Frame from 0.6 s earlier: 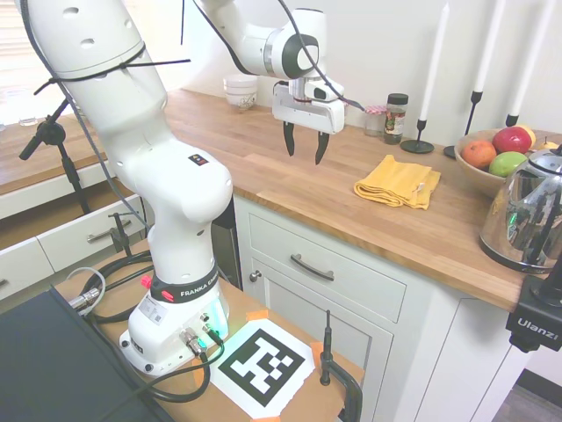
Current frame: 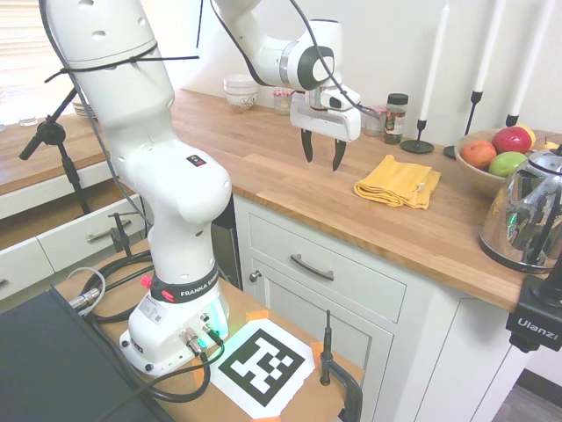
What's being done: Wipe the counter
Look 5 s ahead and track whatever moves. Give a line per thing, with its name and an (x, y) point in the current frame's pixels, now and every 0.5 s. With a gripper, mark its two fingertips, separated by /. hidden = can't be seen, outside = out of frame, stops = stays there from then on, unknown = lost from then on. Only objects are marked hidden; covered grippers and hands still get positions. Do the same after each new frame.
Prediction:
yellow cloth: (398, 183) (398, 183) (398, 183) (398, 183) (398, 183) (397, 182) (396, 181) (396, 181) (384, 176) (359, 169) (328, 161)
gripper: (335, 166)/(312, 158) (373, 167)/(349, 157) (412, 167)/(387, 157) (420, 174)/(395, 164) (418, 183)/(394, 172) (415, 183)/(392, 172) (407, 180)/(396, 174) (403, 178)/(398, 175) (395, 174)/(393, 173) (367, 165)/(365, 164) (337, 157)/(335, 157)

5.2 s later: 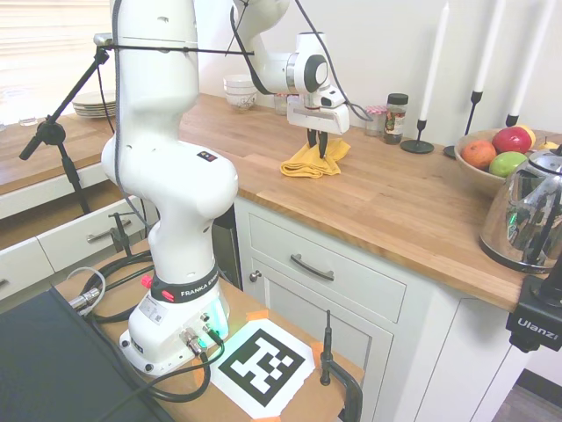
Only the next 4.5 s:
yellow cloth: (315, 158) (291, 154) (283, 153) (305, 156) (338, 161) (372, 169) (391, 176) (397, 179) stops
gripper: (324, 154)/(322, 154) (293, 148)/(291, 148) (286, 147)/(284, 147) (311, 151)/(310, 150) (344, 156)/(342, 155) (381, 165)/(378, 165) (398, 172)/(395, 170) (403, 175)/(401, 174) (407, 177)/(401, 173) (416, 174)/(403, 167)

